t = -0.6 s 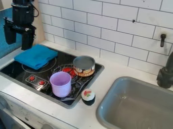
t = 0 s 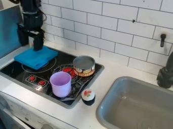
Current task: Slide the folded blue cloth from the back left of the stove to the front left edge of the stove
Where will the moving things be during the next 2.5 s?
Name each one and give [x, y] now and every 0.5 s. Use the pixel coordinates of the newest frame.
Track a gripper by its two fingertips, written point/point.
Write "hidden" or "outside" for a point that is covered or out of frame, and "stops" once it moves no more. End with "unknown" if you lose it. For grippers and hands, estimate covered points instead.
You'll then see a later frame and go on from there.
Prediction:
folded blue cloth: [36, 57] [36, 57] [34, 60] [26, 68] [19, 74] [18, 71]
black robot gripper: [24, 45]/[38, 50] [27, 50]/[40, 55] [26, 57]/[39, 61] [19, 65]/[32, 70] [11, 71]/[25, 76] [8, 57]/[22, 62]

